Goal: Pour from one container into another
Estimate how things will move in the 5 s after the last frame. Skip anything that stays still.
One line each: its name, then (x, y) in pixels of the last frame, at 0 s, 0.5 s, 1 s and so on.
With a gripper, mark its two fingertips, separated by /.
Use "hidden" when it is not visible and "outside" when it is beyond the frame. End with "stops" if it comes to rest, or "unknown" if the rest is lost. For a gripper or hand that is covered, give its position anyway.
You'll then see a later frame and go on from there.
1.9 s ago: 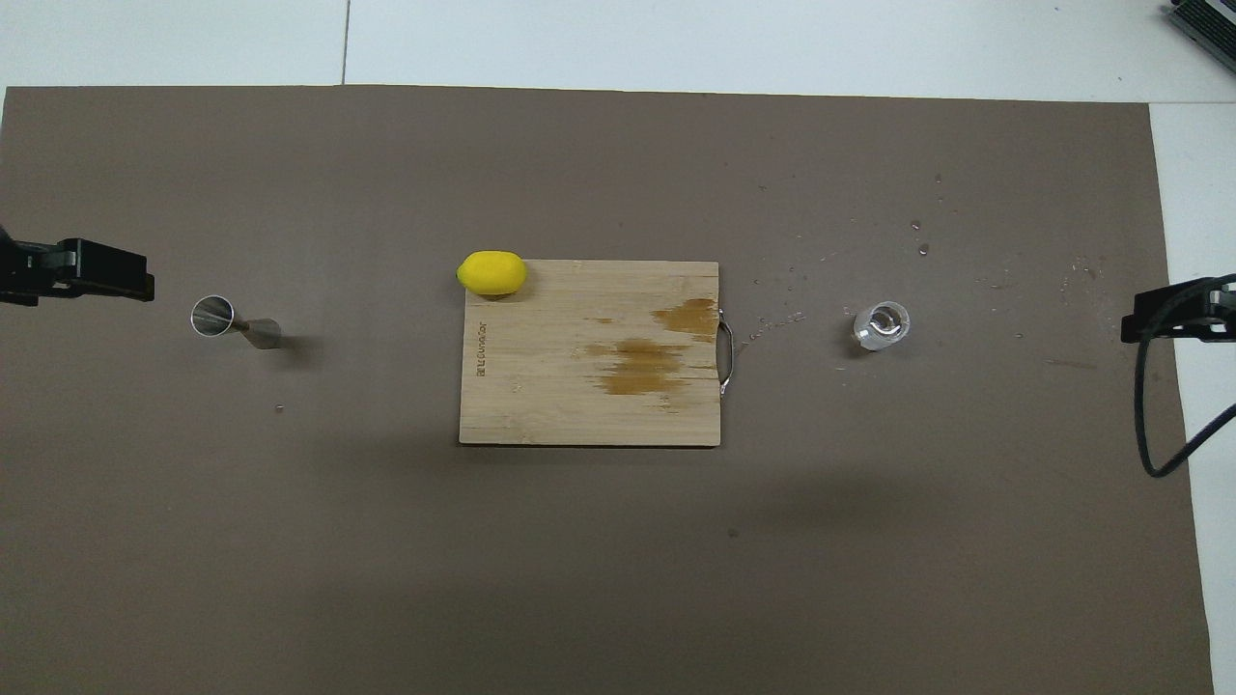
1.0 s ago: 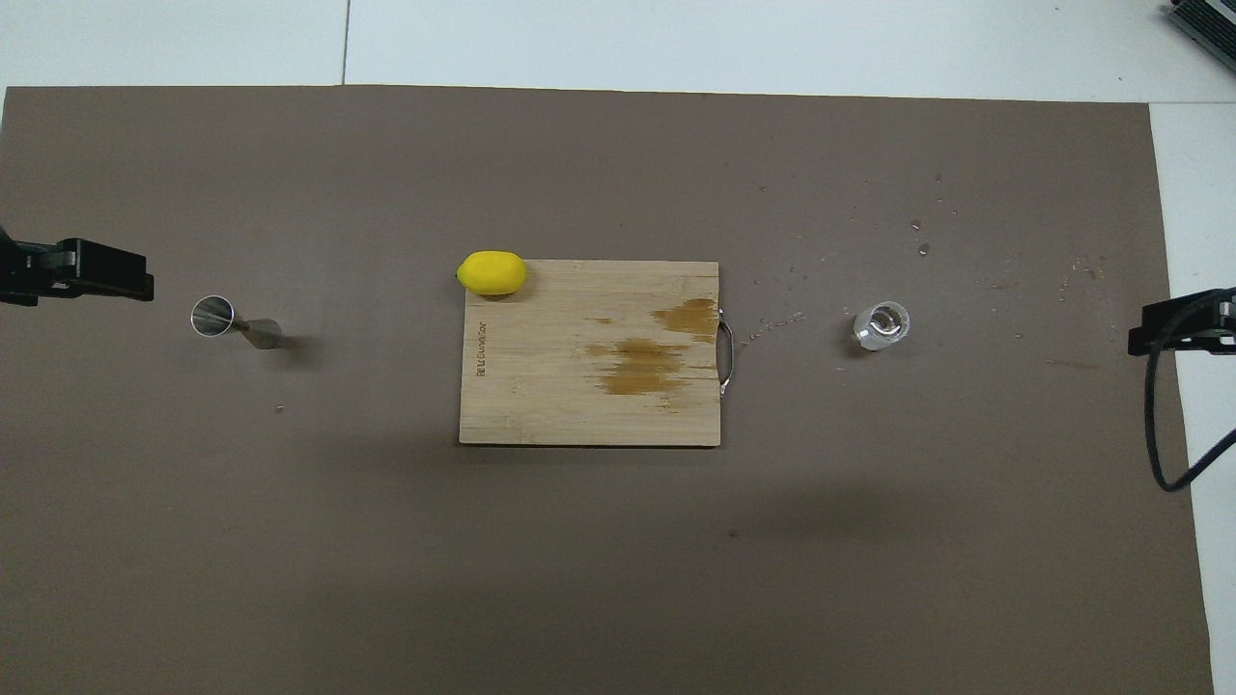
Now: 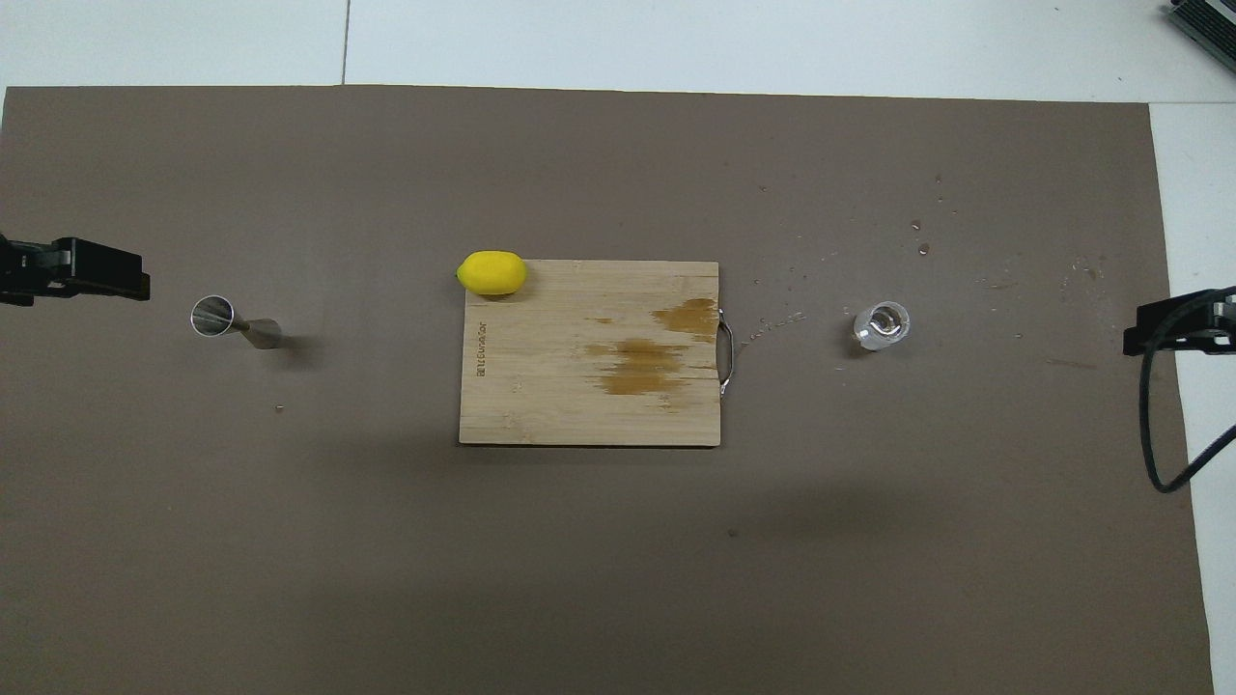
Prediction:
robot's left gripper: (135, 284)/(25, 291) (134, 284)/(24, 291) (134, 284)/(24, 291) (120, 287)/(11, 296) (105, 300)/outside (73, 333)/(1, 331) (128, 352)/(88, 334) (129, 332)/(110, 288) (137, 338)/(136, 285) (169, 361)/(179, 297) (158, 348)/(162, 284)
robot's right gripper: outside/(1134, 343) outside/(1134, 343) outside/(1134, 343) outside/(1134, 343) outside/(1135, 344) (1233, 368)/(1127, 342) (1196, 376)/(1108, 333) (1128, 385)/(1083, 312) (1082, 381)/(1068, 295) (1053, 368)/(1050, 284) (1000, 360)/(1001, 281)

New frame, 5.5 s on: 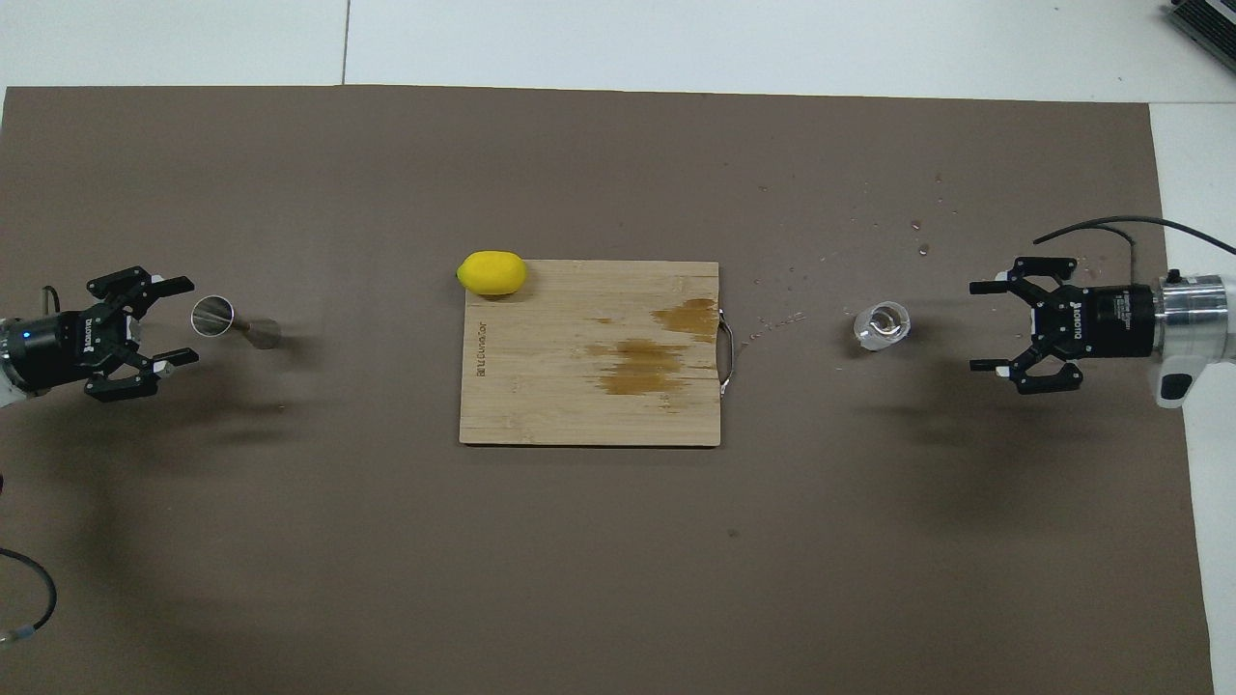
steel jigger: (234, 322) (234, 322) (234, 322) (234, 322) (234, 322) (234, 322) (234, 322) (234, 322) (236, 321) (240, 319) (293, 308)
robot's left gripper: (191, 349)/(187, 284) (213, 352)/(206, 283) (216, 353)/(205, 284) (224, 357)/(213, 288) (224, 358)/(214, 288) (225, 358)/(214, 288) (222, 354)/(211, 289) (221, 349)/(211, 291) (223, 336)/(216, 298) (227, 330)/(221, 292) (278, 317)/(277, 279)
robot's right gripper: (968, 360)/(968, 290) (945, 365)/(943, 299) (933, 360)/(933, 295) (917, 352)/(916, 285) (913, 346)/(914, 279) (897, 346)/(899, 282) (887, 344)/(889, 280) (877, 346)/(879, 282) (874, 345)/(876, 282) (869, 337)/(870, 291) (865, 334)/(864, 298)

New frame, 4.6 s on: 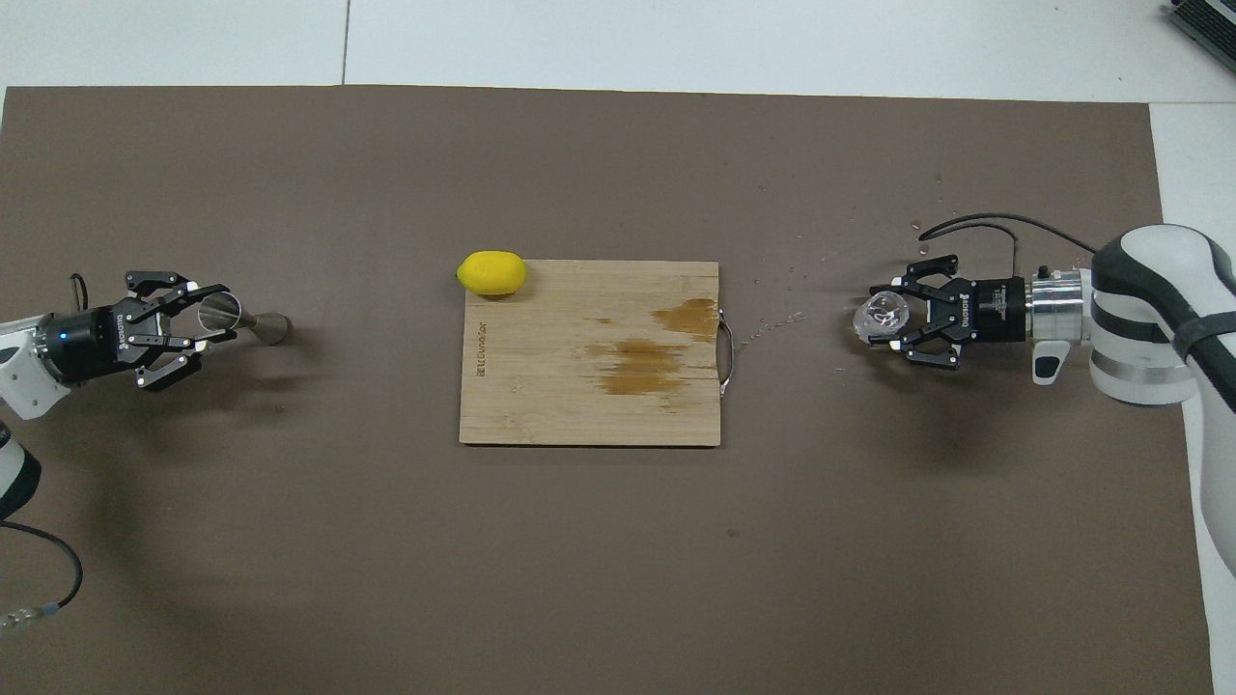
steel jigger: (241, 319) (300, 306) (377, 298) (464, 298) (537, 306) (573, 320) (570, 330) stops
small clear glass: (881, 319) (875, 319) (869, 322) (875, 312) (872, 296) (858, 288) (826, 288) (816, 284) (779, 293) (743, 289) (691, 288)
robot's left gripper: (229, 328)/(223, 291) (286, 315)/(286, 277) (365, 308)/(368, 266) (464, 309)/(466, 268) (544, 317)/(542, 277) (582, 331)/(576, 291) (580, 344)/(573, 304) (578, 350)/(570, 308) (564, 361)/(549, 288) (499, 349)/(486, 275) (381, 370)/(378, 295)
robot's right gripper: (868, 336)/(869, 292) (864, 334)/(863, 299) (858, 340)/(855, 304) (865, 331)/(862, 291) (856, 315)/(854, 275) (843, 310)/(840, 269) (812, 308)/(809, 267) (801, 305)/(800, 264) (766, 316)/(762, 276) (733, 313)/(730, 272) (676, 312)/(674, 270)

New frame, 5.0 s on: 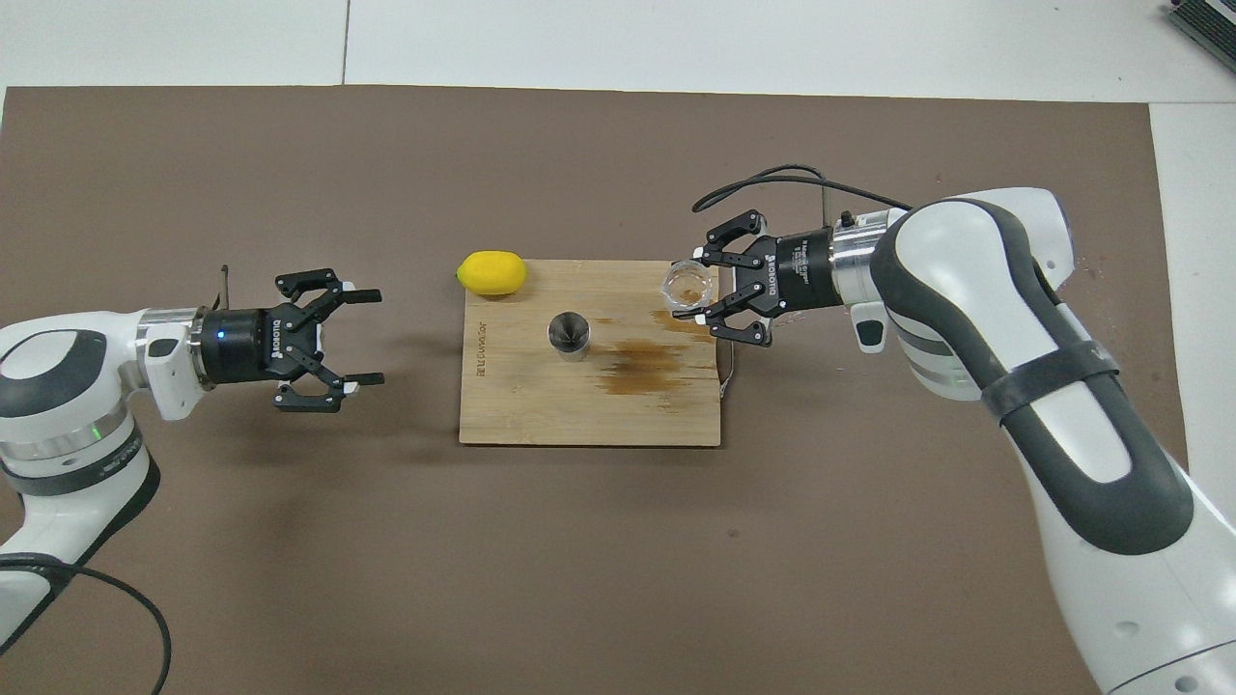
small clear glass: (688, 288) (643, 293) (615, 299) (612, 305) (612, 313) (611, 319) (604, 323) (598, 327) (597, 331) (598, 330) (600, 321)
robot's left gripper: (373, 372)/(370, 297) (213, 398)/(220, 315) (60, 398)/(73, 307) outside (36, 373)/outside (91, 370)/(3, 340) (125, 394)/(17, 380) (122, 377)/(14, 365) (57, 376)/outside (66, 354)/outside (126, 324)/(19, 324)
robot's right gripper: (671, 313)/(669, 272) (631, 318)/(630, 276) (607, 325)/(606, 283) (609, 330)/(607, 287) (599, 343)/(596, 300) (610, 346)/(606, 304) (600, 345)/(596, 302) (597, 352)/(593, 309) (596, 355)/(591, 312) (600, 358)/(596, 315) (601, 346)/(599, 303)

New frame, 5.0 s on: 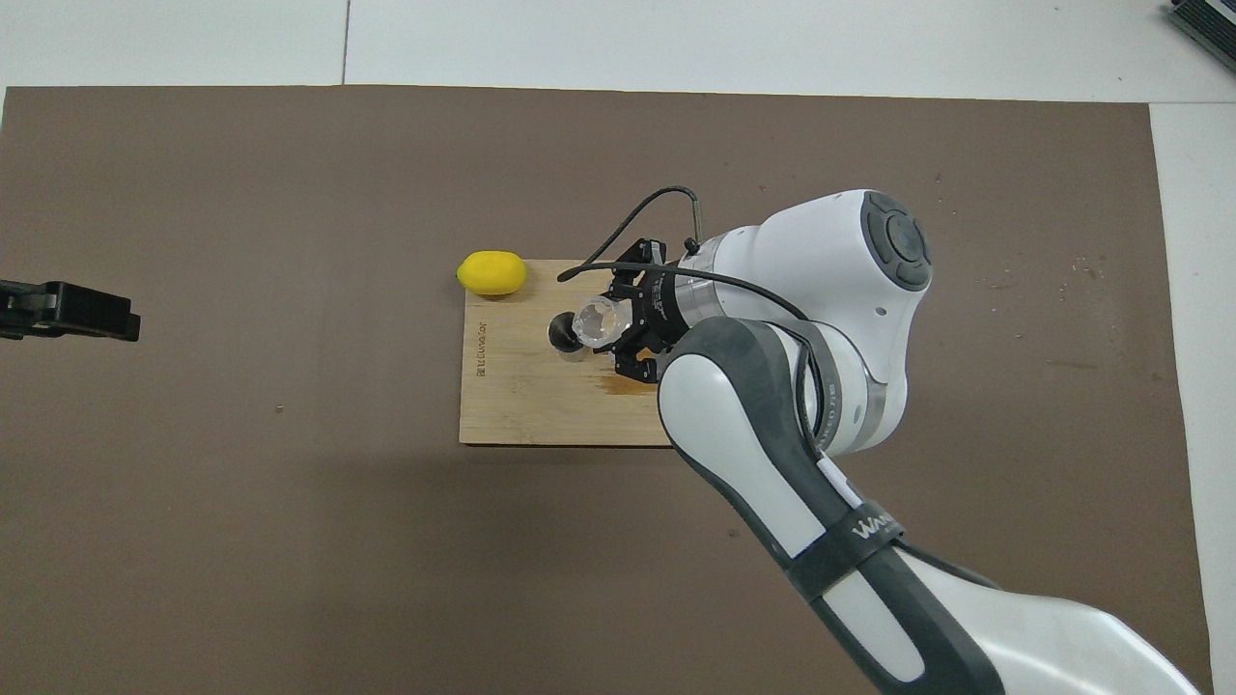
small clear glass: (601, 320) (597, 323) (597, 326) (593, 326) (594, 317) (595, 313) (592, 313) (588, 312) (584, 310) (585, 307) (590, 293)
robot's left gripper: (124, 325)/(16, 325) (126, 306)/(22, 309) (126, 304)/(23, 308) (130, 303)/(28, 305) (130, 302)/(27, 304) (128, 300)/(25, 302) stops
robot's right gripper: (601, 346)/(599, 303) (598, 347)/(596, 303) (599, 350)/(598, 307) (599, 350)/(598, 307) (600, 341)/(600, 298) (598, 334)/(601, 291) (594, 333)/(598, 291) (597, 330)/(602, 287) (590, 332)/(594, 289) (591, 331)/(595, 288) (593, 319)/(599, 276)

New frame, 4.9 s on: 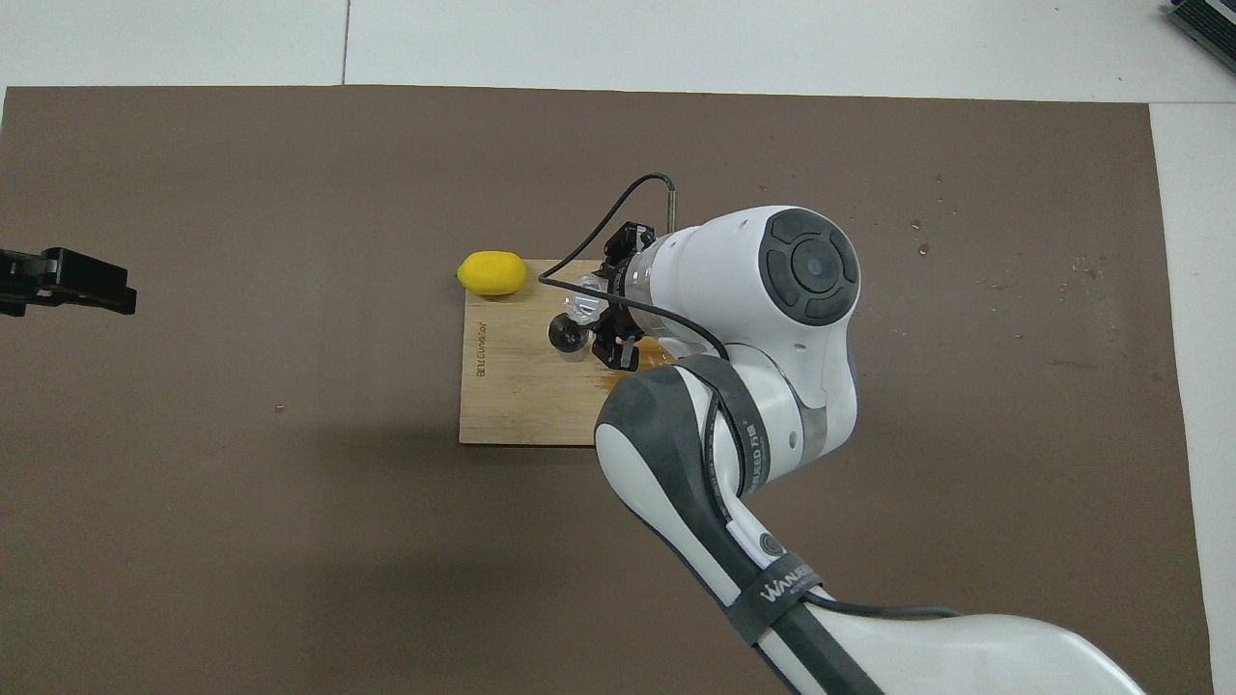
small clear glass: (587, 301) (601, 264) (686, 203) (811, 202) (879, 273) (913, 318) (932, 335) (926, 340) (917, 349) stops
robot's left gripper: (122, 299)/(18, 302) (116, 298)/(11, 302) (107, 299)/(2, 303) (101, 301)/outside (96, 312)/outside stops
robot's right gripper: (592, 322)/(597, 279) (596, 293)/(606, 250) (669, 232)/(684, 188) (793, 225)/(809, 186) (858, 292)/(867, 254) (895, 341)/(901, 304) (923, 350)/(931, 316) (911, 350)/(918, 315) (902, 363)/(907, 328) (899, 370)/(903, 334) (900, 377)/(905, 333)

